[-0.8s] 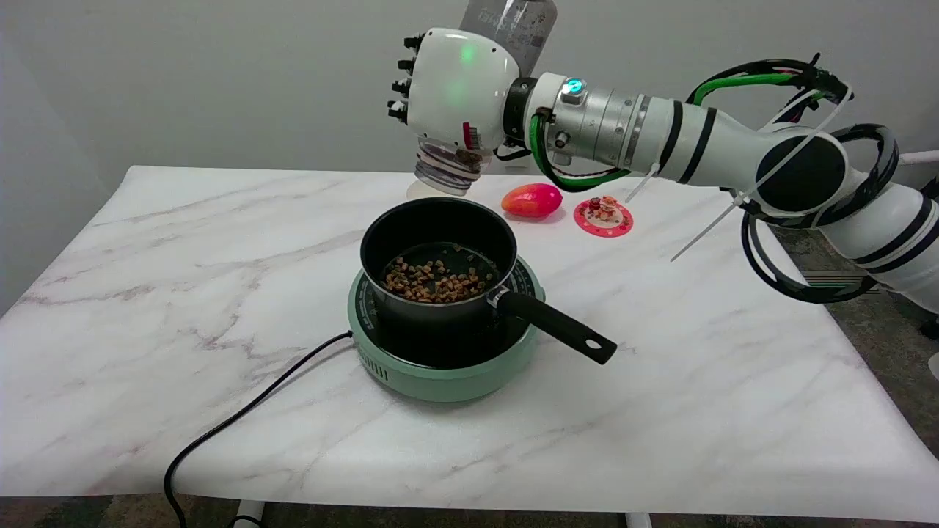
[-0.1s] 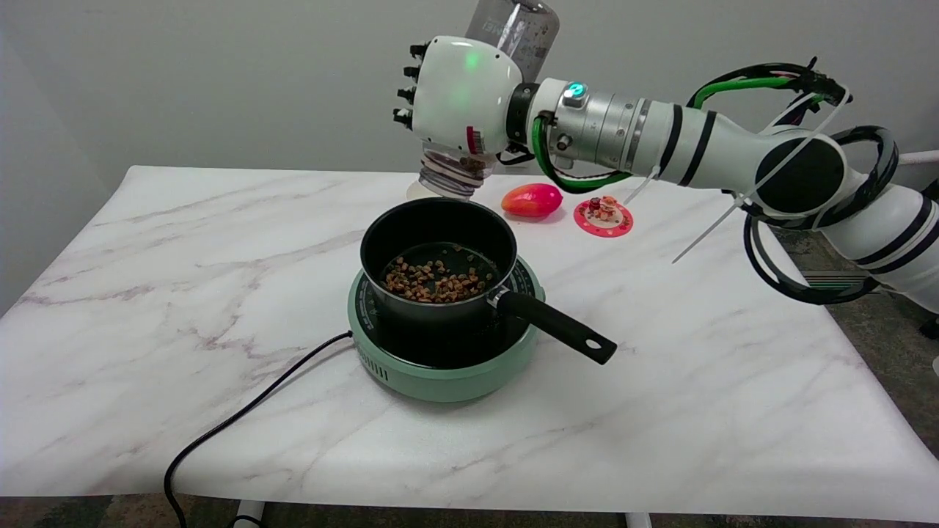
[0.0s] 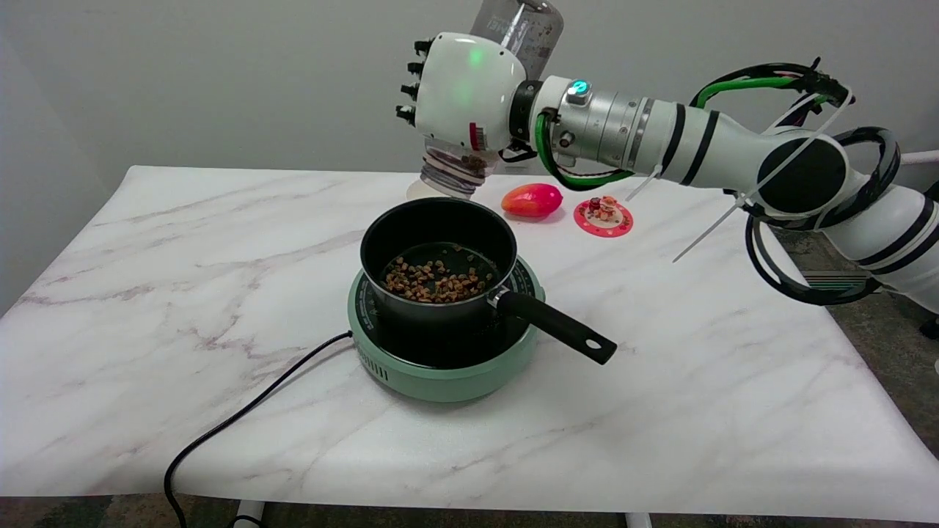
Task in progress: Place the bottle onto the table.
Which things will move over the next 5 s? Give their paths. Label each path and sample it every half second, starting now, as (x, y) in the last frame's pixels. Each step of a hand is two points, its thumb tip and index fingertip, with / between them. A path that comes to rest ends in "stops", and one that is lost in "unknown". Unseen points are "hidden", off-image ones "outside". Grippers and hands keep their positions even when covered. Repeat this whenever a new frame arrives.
clear plastic bottle with beige band: (487, 92) (536, 85) (615, 94) (663, 124) (690, 166) (689, 188) (681, 204) (673, 218) (663, 225) (653, 232) (648, 237)
five-fingered robot hand: (481, 154)/(425, 132) (525, 145)/(469, 109) (608, 150)/(568, 92) (647, 173)/(623, 109) (657, 206)/(649, 149) (653, 220)/(652, 168) (647, 230)/(648, 182) (639, 239)/(644, 195) (629, 243)/(636, 201) (618, 248)/(627, 206) (614, 252)/(623, 210)

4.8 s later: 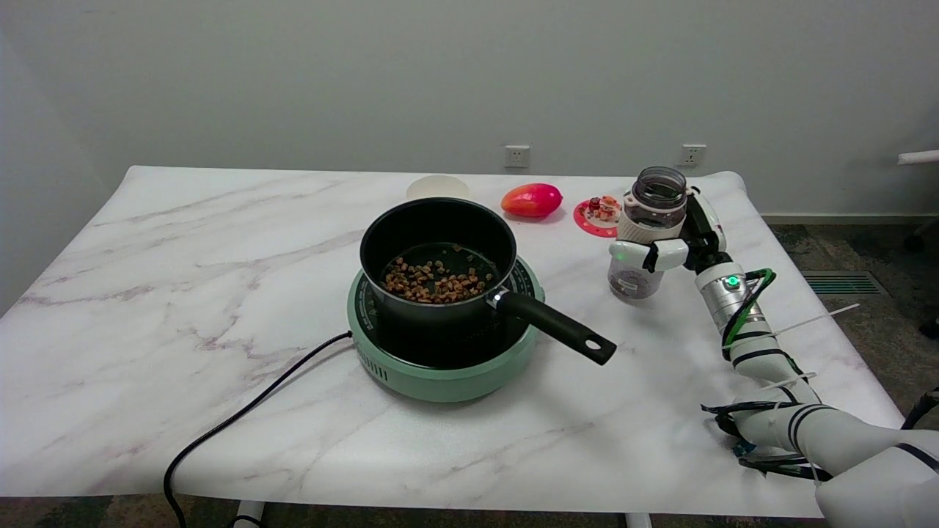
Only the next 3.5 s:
five-fingered robot hand: (612, 251)/(622, 210) (617, 253)/(623, 212) (623, 254)/(625, 213) (631, 257)/(627, 210) (637, 268)/(635, 208) (649, 281)/(653, 212) (684, 289)/(693, 224) (717, 289)/(725, 233)

